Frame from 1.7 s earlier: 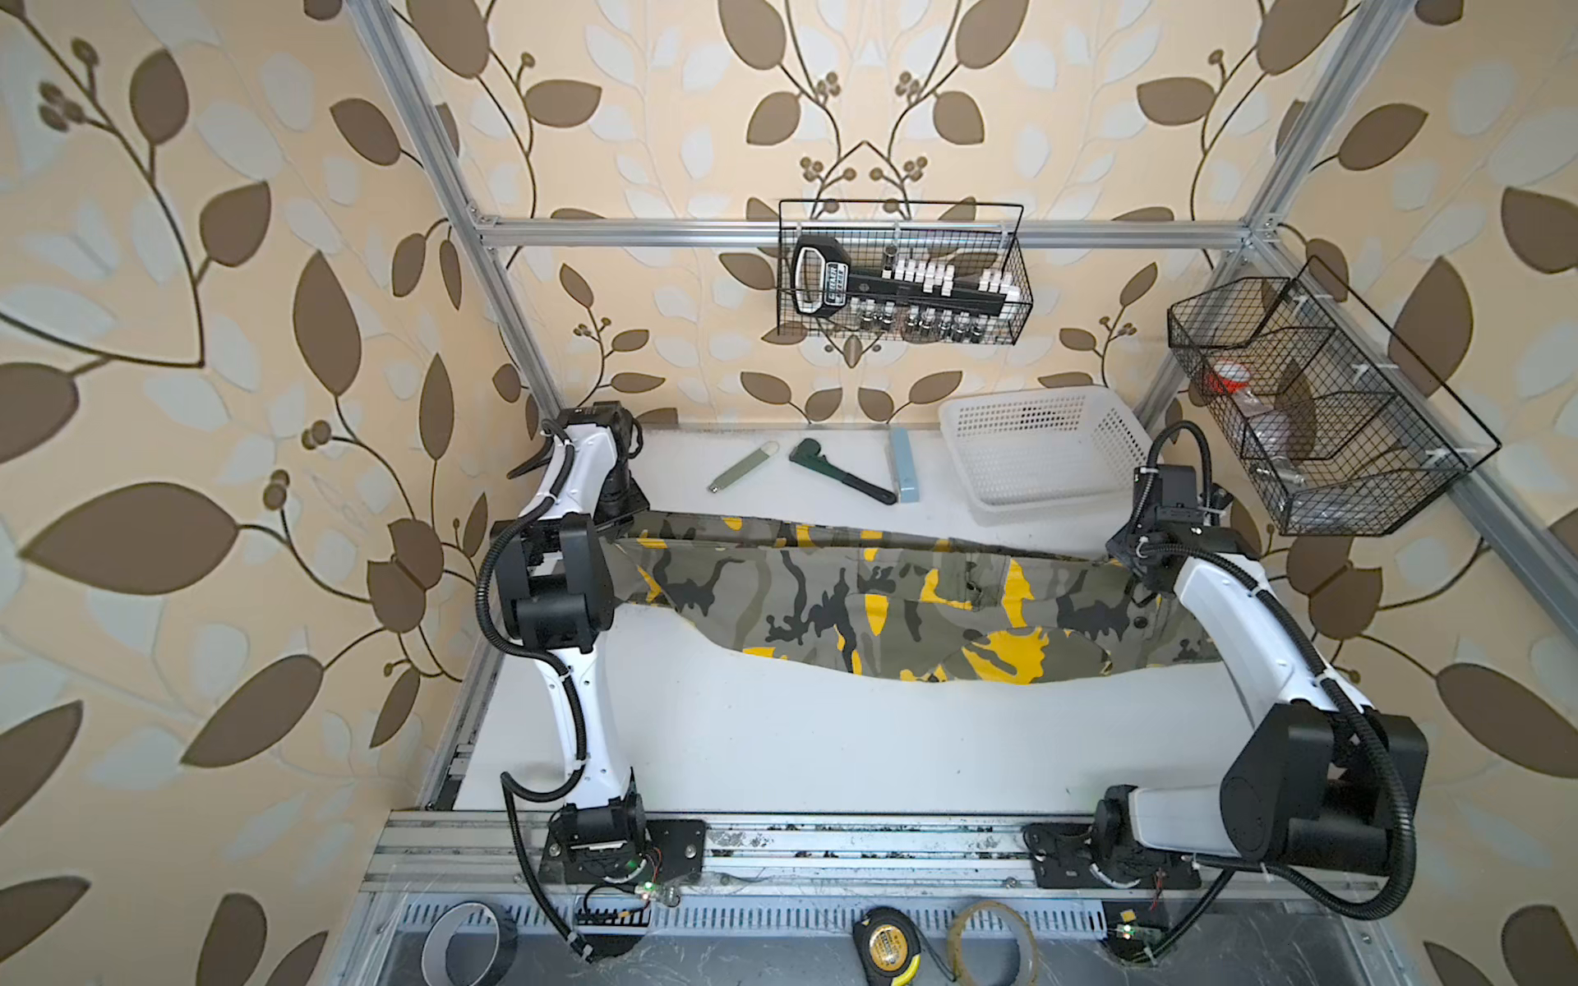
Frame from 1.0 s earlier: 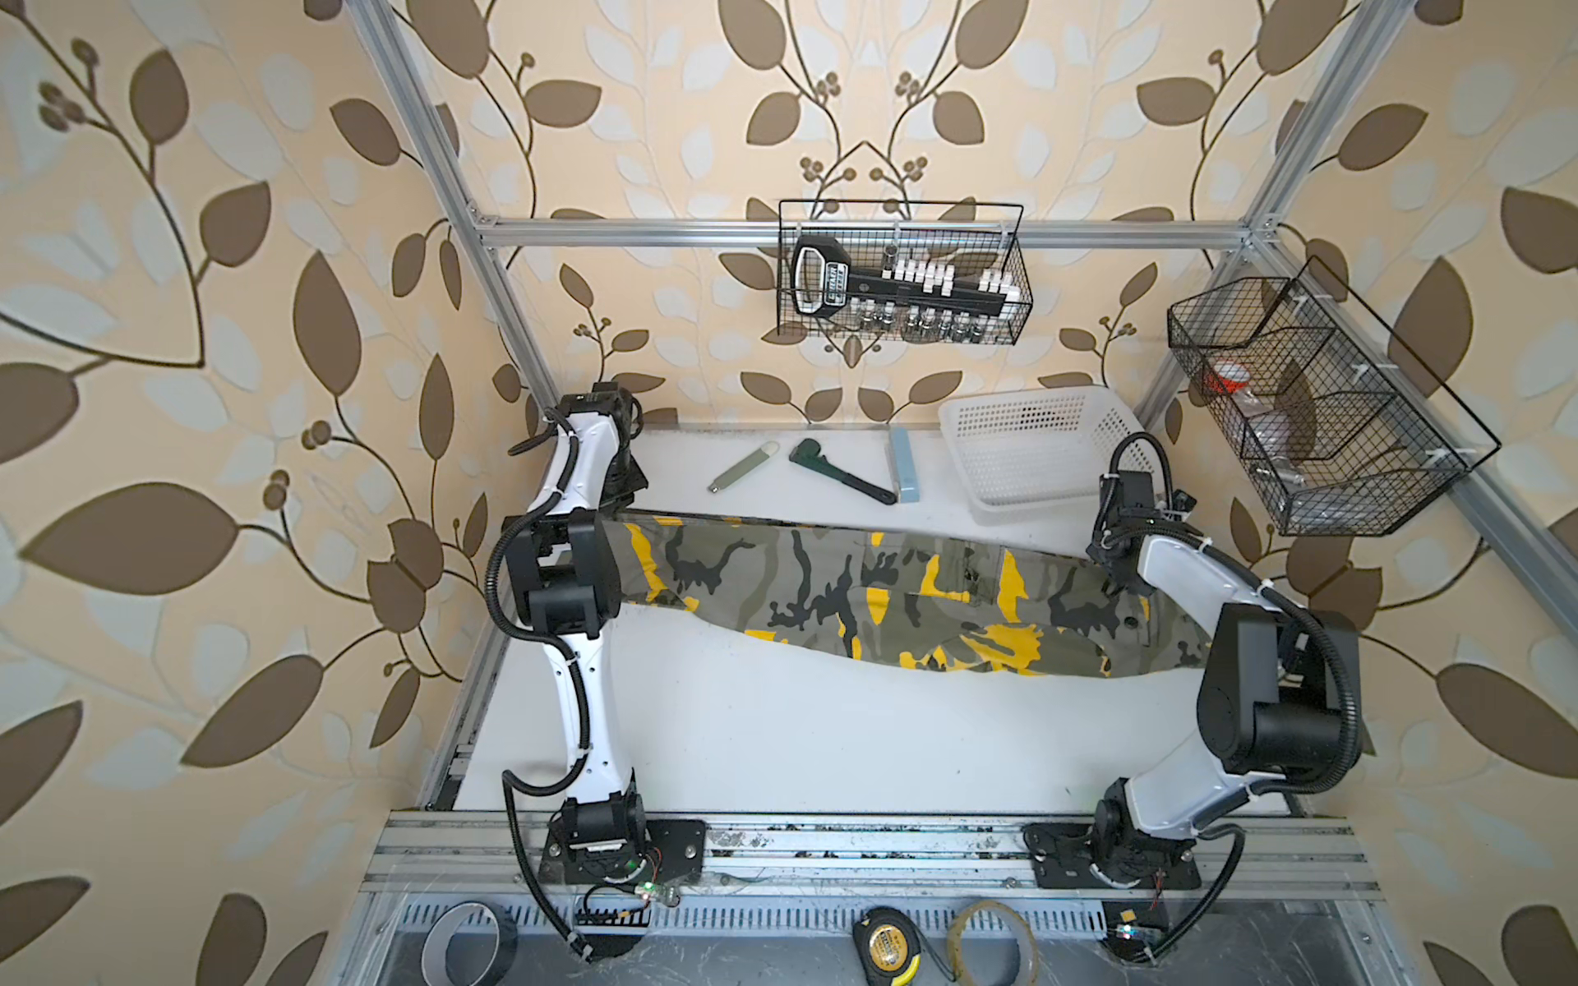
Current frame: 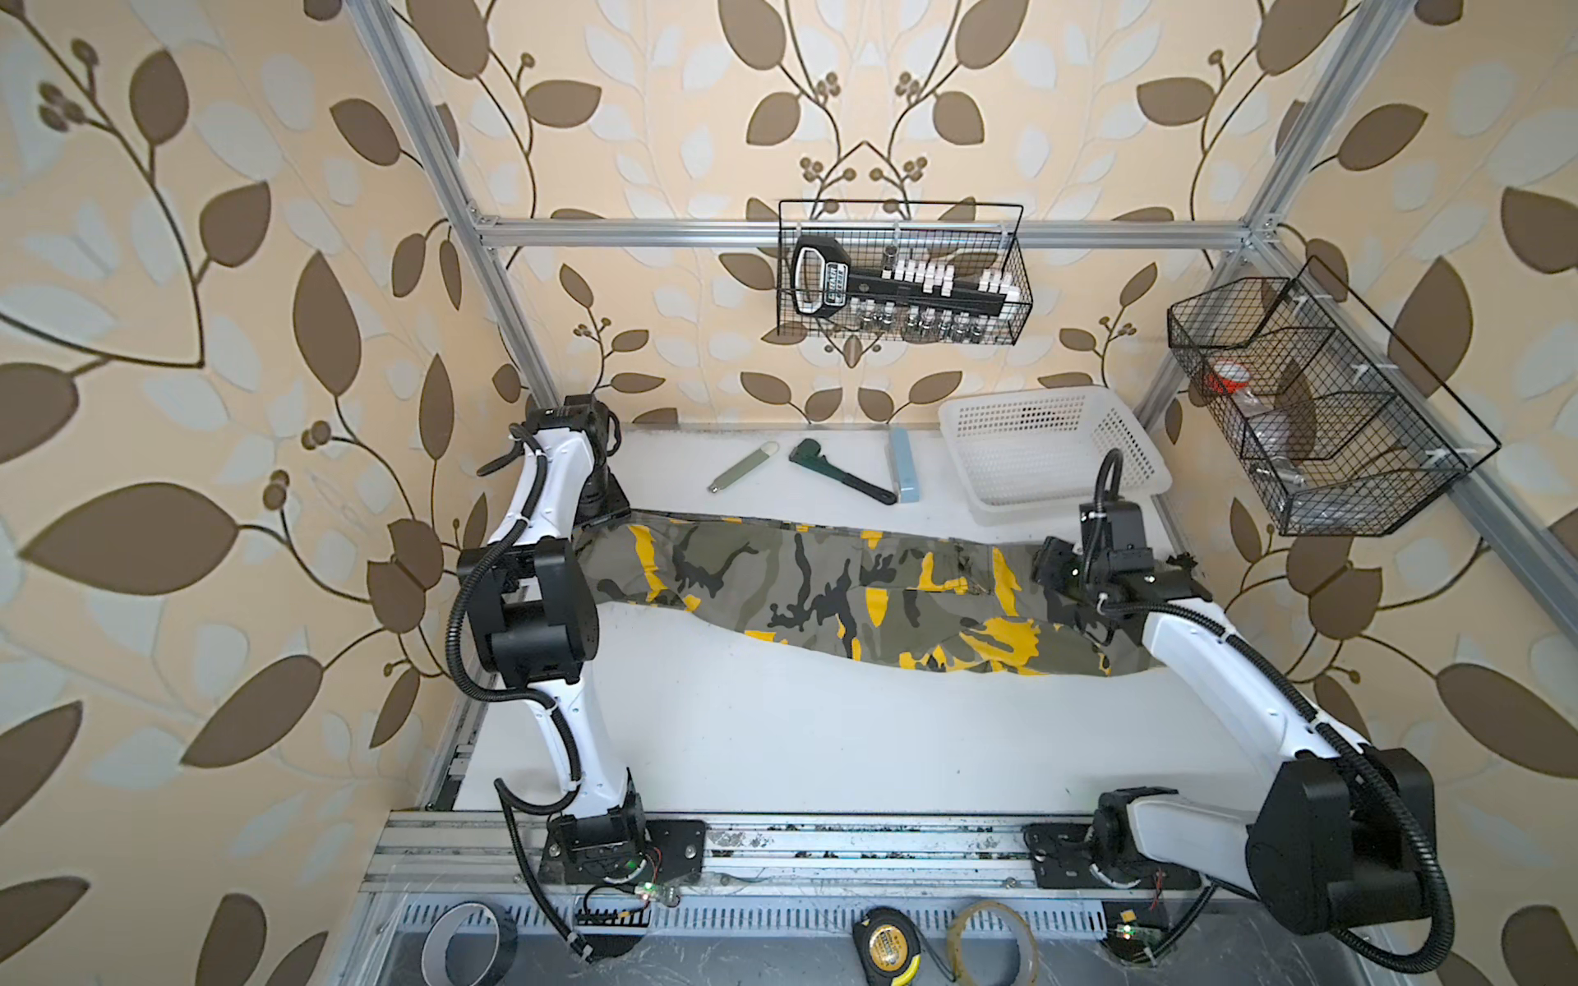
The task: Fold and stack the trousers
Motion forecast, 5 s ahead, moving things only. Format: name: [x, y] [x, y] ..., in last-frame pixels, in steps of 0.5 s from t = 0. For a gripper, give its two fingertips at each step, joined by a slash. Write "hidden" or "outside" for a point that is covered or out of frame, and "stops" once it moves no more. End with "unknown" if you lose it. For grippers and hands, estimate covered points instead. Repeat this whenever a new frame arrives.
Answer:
camouflage trousers: [912, 597] [912, 597] [912, 610] [910, 626] [907, 626] [905, 625] [896, 622] stops
robot's left gripper: [573, 542]/[610, 529] [634, 571]/[661, 560] [622, 607]/[649, 597] [599, 613]/[639, 601] [559, 627]/[594, 610] [575, 621]/[583, 618] [565, 604]/[565, 604] [536, 597]/[560, 592] [552, 568]/[592, 559] [559, 602]/[607, 586] [532, 590]/[581, 571]
robot's right gripper: [1036, 558]/[1072, 573] [993, 615]/[1028, 628] [1021, 640]/[1056, 658] [1063, 662]/[1102, 684] [991, 610]/[1033, 617] [983, 625]/[1023, 631] [981, 641]/[1021, 648] [976, 644]/[1016, 650] [978, 643]/[1018, 648] [960, 644]/[1003, 649] [953, 606]/[995, 614]

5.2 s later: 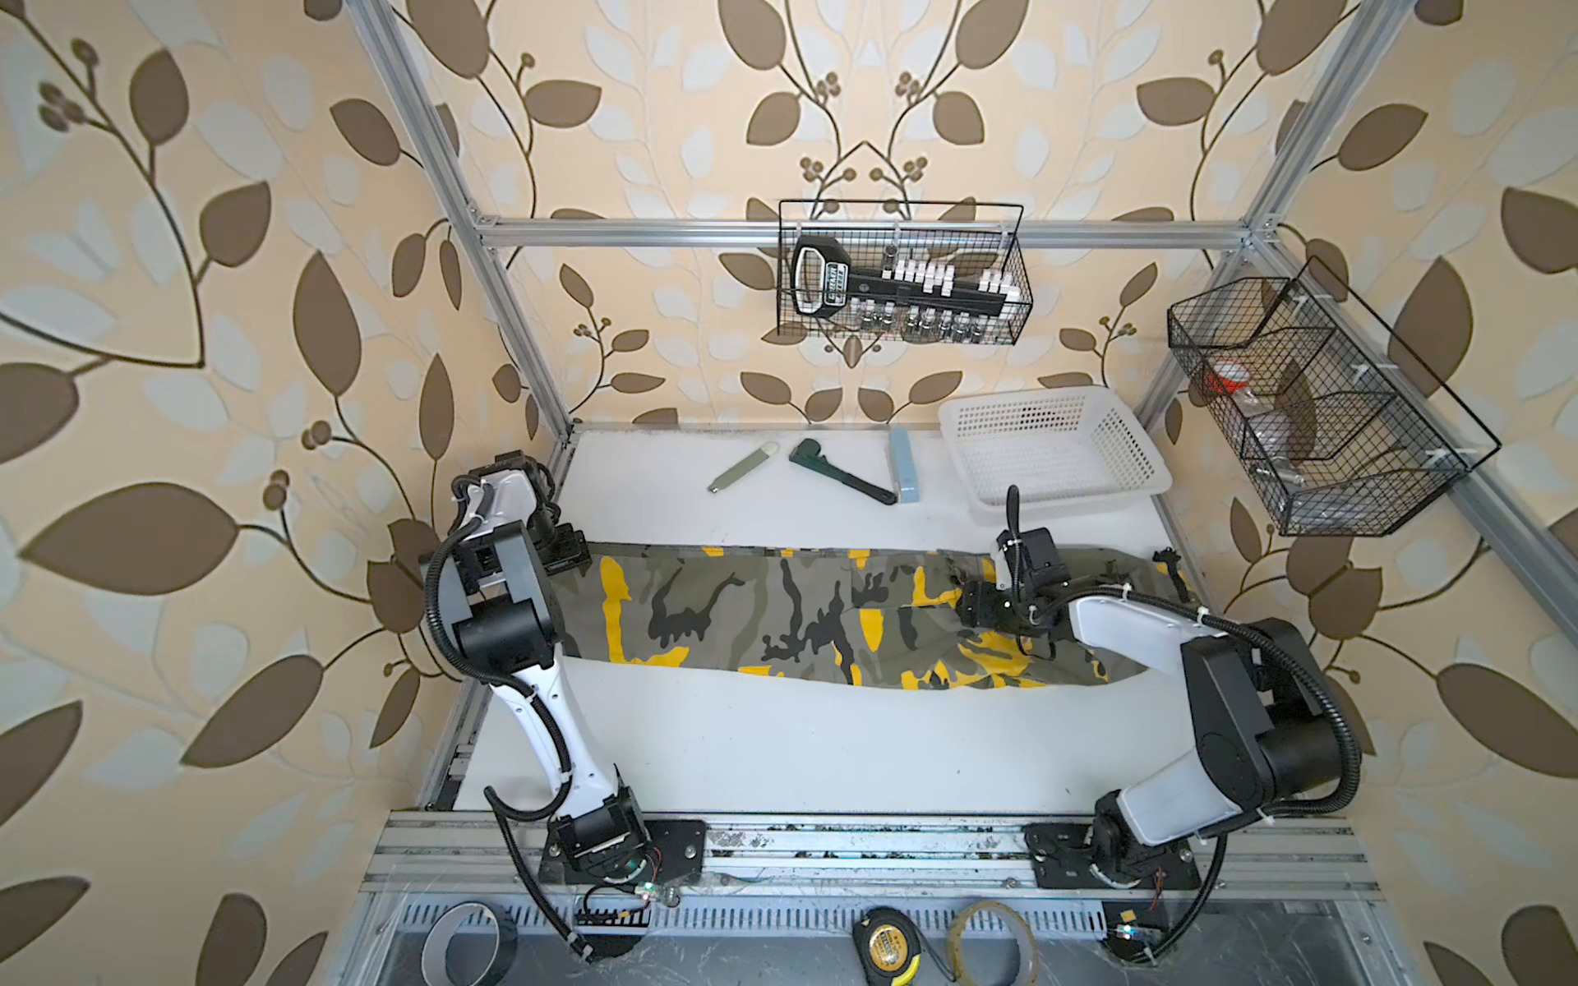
camouflage trousers: [888, 614] [888, 614] [888, 614] [888, 614] [888, 614] [896, 614] [937, 614] [959, 614] [971, 616] stops
robot's left gripper: [534, 590]/[582, 574] [522, 598]/[569, 585] [528, 605]/[566, 586] [555, 592]/[559, 590] [552, 583]/[554, 582] [595, 543]/[597, 543] [748, 535]/[749, 535] [875, 559]/[876, 558] [930, 582]/[932, 581] [905, 556]/[907, 555] [929, 576]/[940, 571]
robot's right gripper: [959, 608]/[1001, 615] [988, 610]/[1032, 620] [1005, 613]/[1047, 628] [1012, 614]/[1054, 632] [1012, 616]/[1053, 634] [997, 618]/[1039, 634] [999, 617]/[1041, 633] [1003, 612]/[1046, 629] stops

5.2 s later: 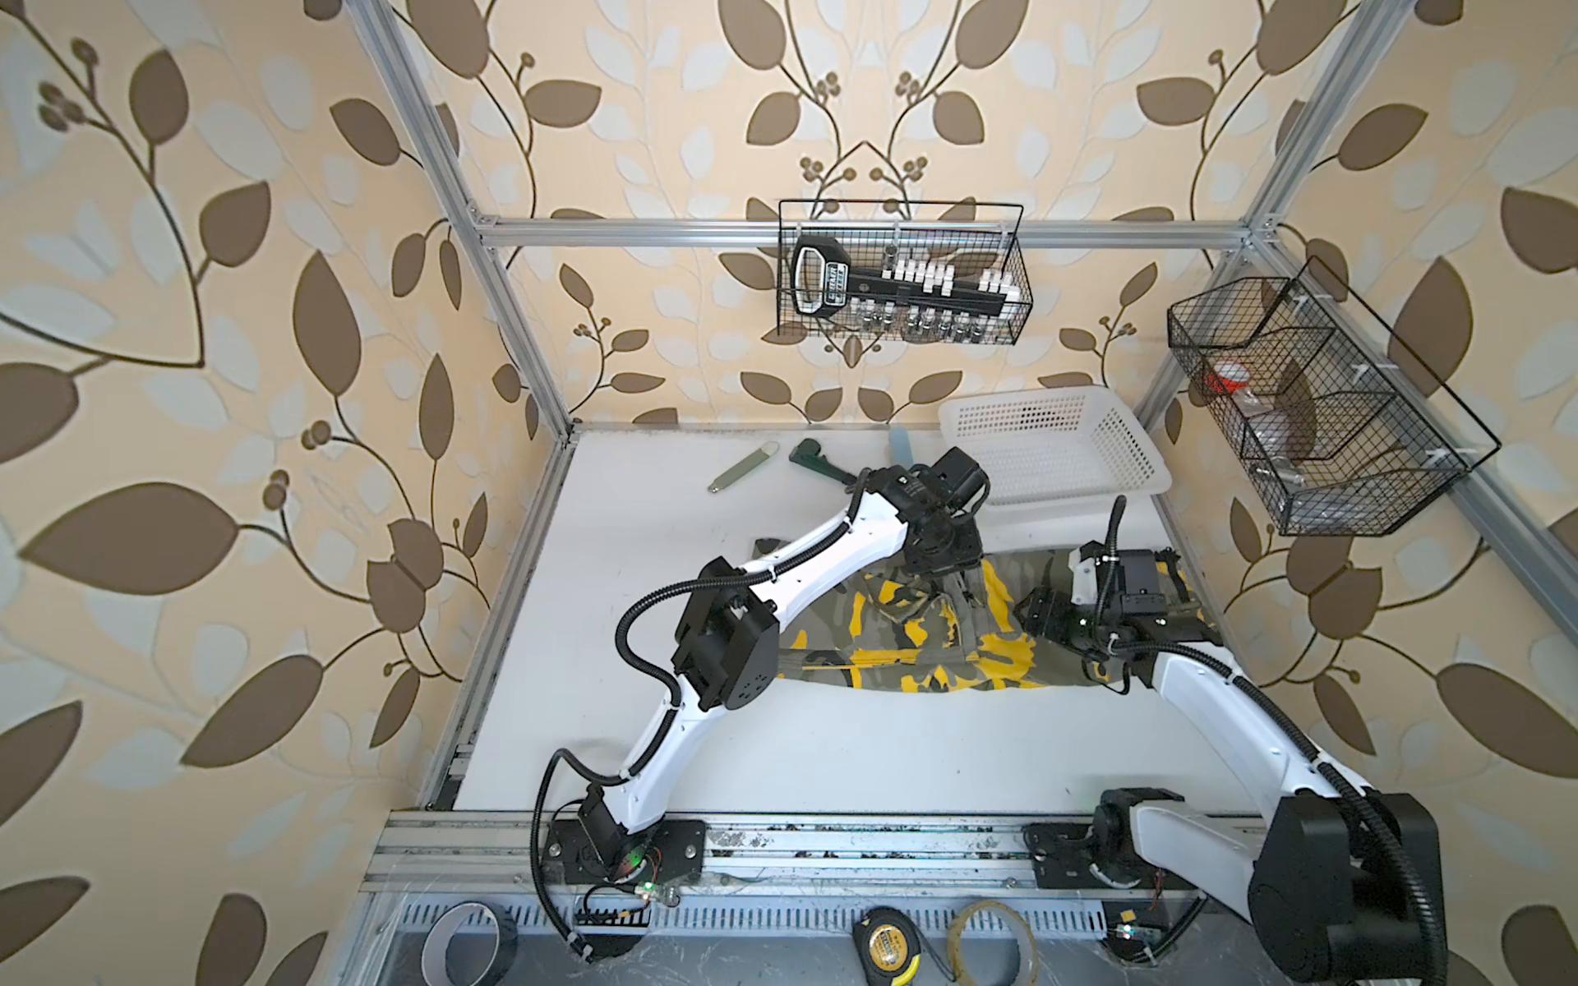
robot's left gripper: [951, 572]/[976, 565] [894, 558]/[928, 559] [772, 612]/[804, 609] [765, 639]/[794, 636] [758, 644]/[787, 643] [751, 633]/[785, 634] [739, 622]/[774, 621] [734, 621]/[768, 619] [731, 622]/[766, 621] [734, 630]/[766, 627] [760, 627]/[761, 627]
robot's right gripper: [1016, 610]/[1058, 628] [994, 603]/[1032, 614] [903, 646]/[933, 639] [873, 632]/[904, 625] [899, 566]/[932, 568] [926, 575]/[958, 573] [938, 614]/[961, 612] [943, 623]/[946, 623] [957, 642]/[962, 642] [969, 649]/[987, 649] [981, 630]/[1012, 631]

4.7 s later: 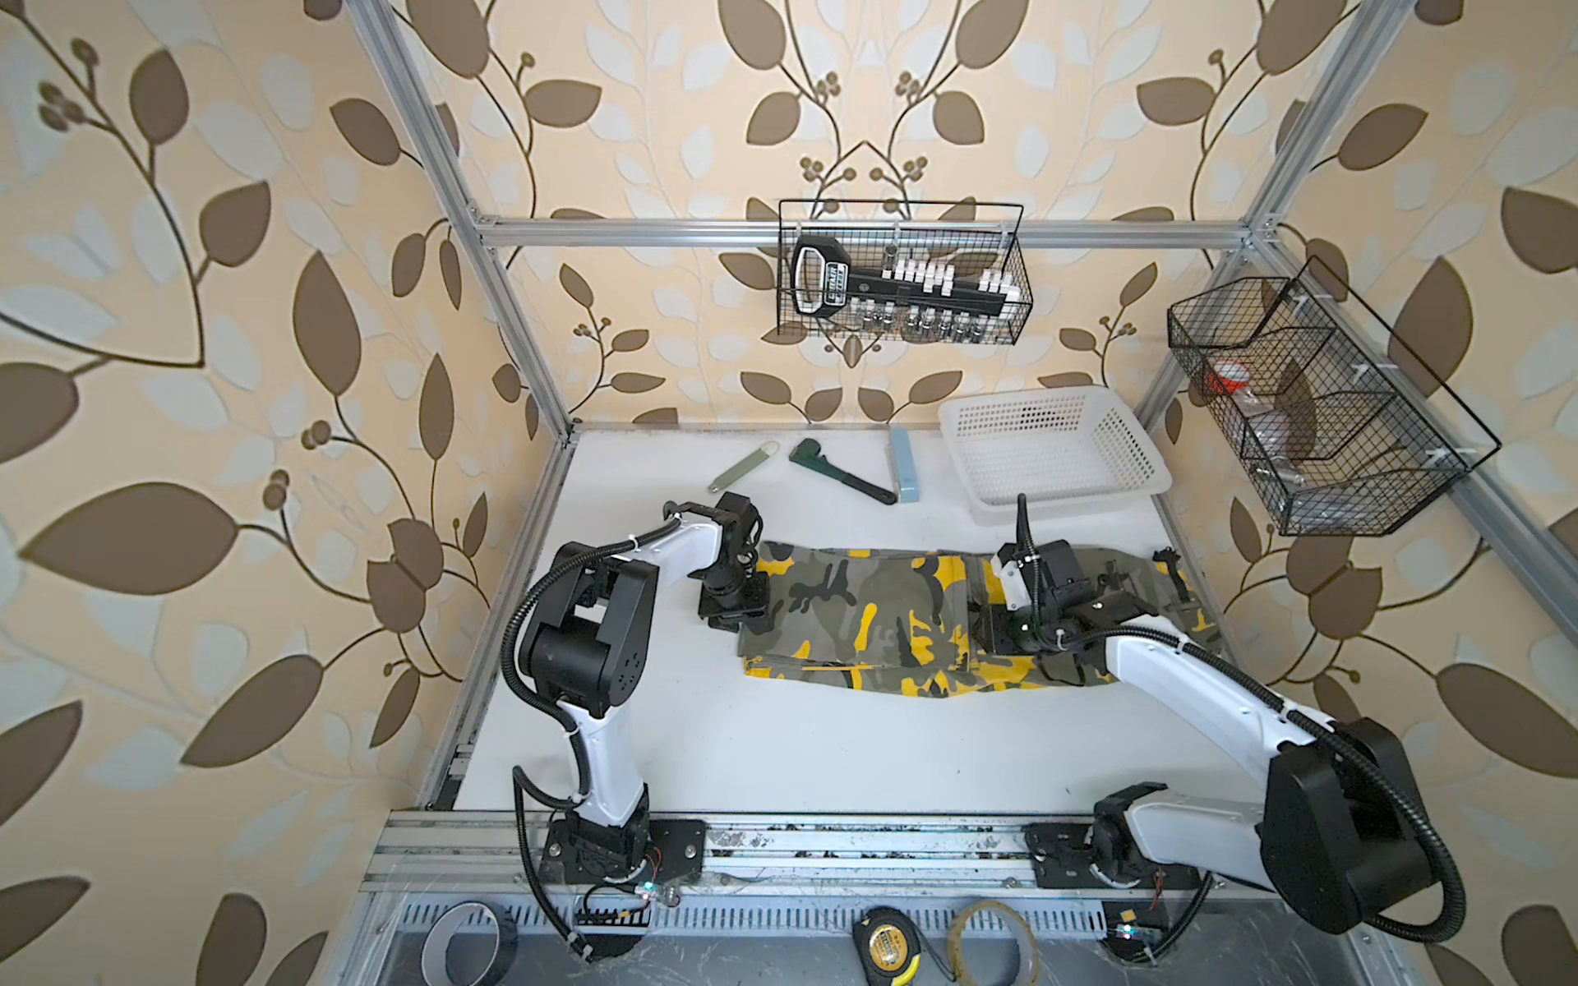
camouflage trousers: [974, 619] [971, 619] [858, 616] [821, 611] [850, 605] [867, 605] [882, 606] [891, 606] stops
robot's left gripper: [742, 629]/[768, 626] [755, 619]/[756, 619] [653, 588]/[654, 587] [649, 551]/[650, 551] [797, 543]/[798, 543] [921, 577]/[922, 577] [978, 590]/[979, 590] [1000, 608]/[1005, 607] [988, 591]/[1018, 587] [848, 564]/[865, 561] [828, 573]/[843, 573]
robot's right gripper: [973, 633]/[998, 633] [985, 628]/[1020, 629] [1010, 625]/[1048, 631] [994, 653]/[1030, 661] [991, 650]/[1023, 657] [986, 648]/[1018, 655] [985, 648]/[1014, 655] [994, 650]/[1024, 660] [1029, 615]/[1055, 625] [979, 611]/[997, 616] [986, 626]/[1003, 631]

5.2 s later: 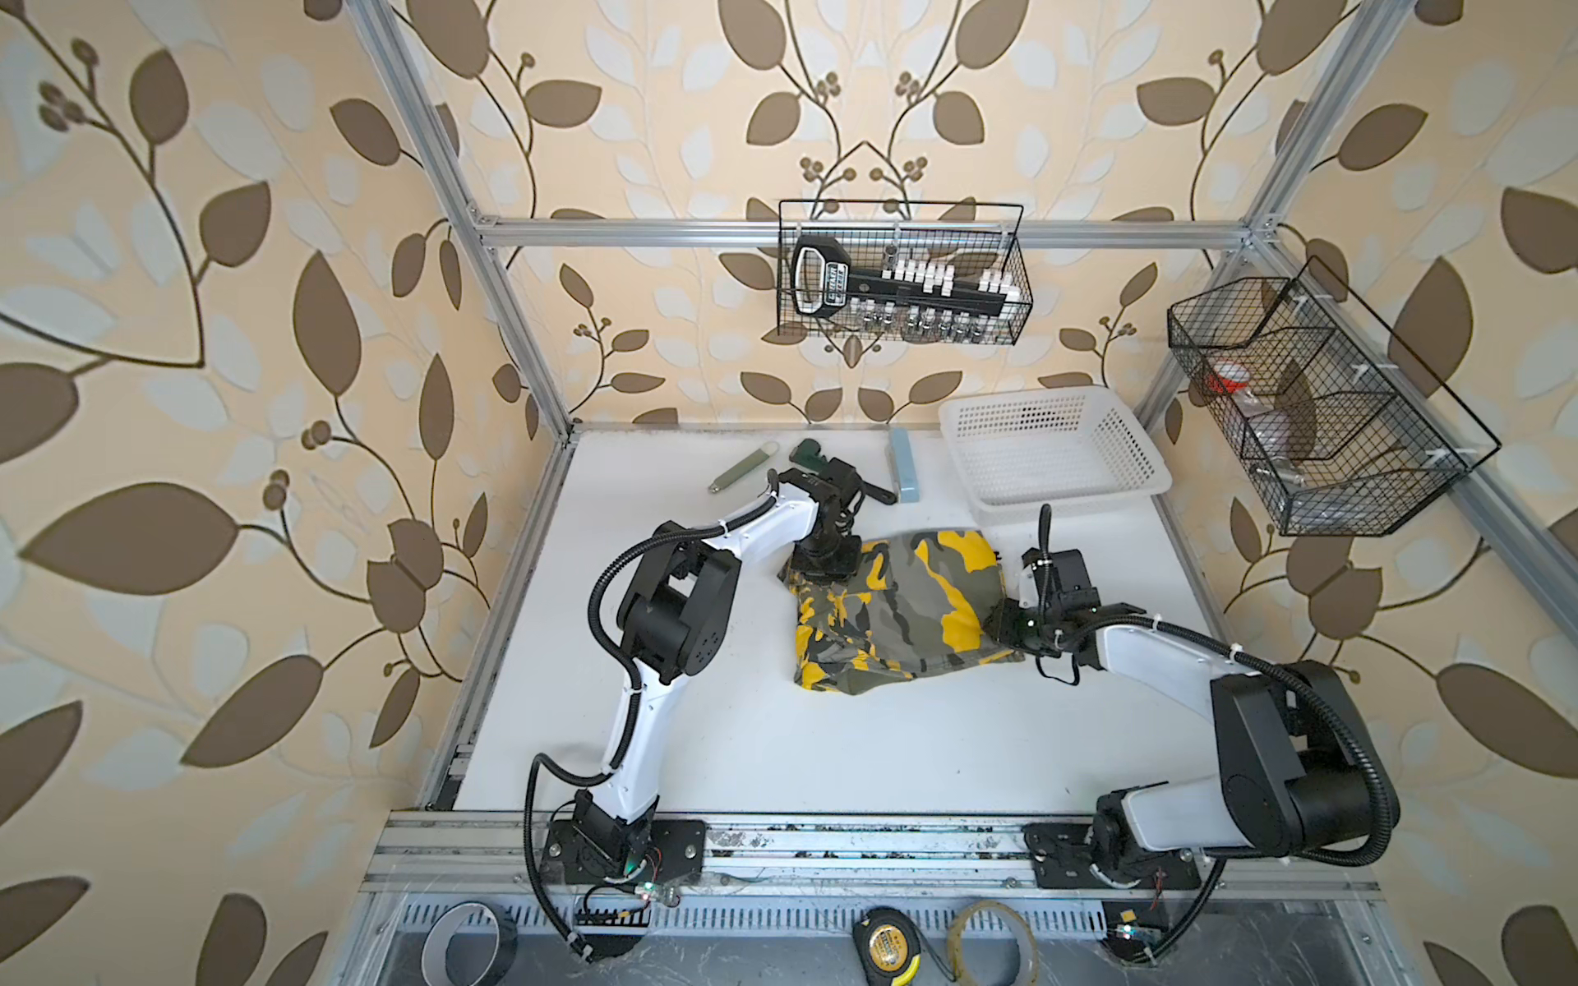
camouflage trousers: [895, 604] [888, 604] [884, 606] [881, 606] [863, 611] [833, 619] [833, 619] [764, 606] [681, 590] [638, 550] [620, 518]
robot's left gripper: [831, 582]/[844, 582] [814, 553]/[831, 554] [798, 561]/[810, 562] [793, 569]/[804, 570] [754, 592]/[766, 593] [722, 592]/[752, 595] [828, 606]/[854, 629] [788, 614]/[817, 629] [647, 616]/[680, 611] [604, 577]/[633, 563] [600, 536]/[630, 517]
robot's right gripper: [986, 625]/[1004, 630] [936, 609]/[963, 607] [809, 662]/[831, 649] [801, 674]/[815, 664] [803, 693]/[822, 674] [834, 619]/[858, 598] [970, 591]/[1001, 593] stops

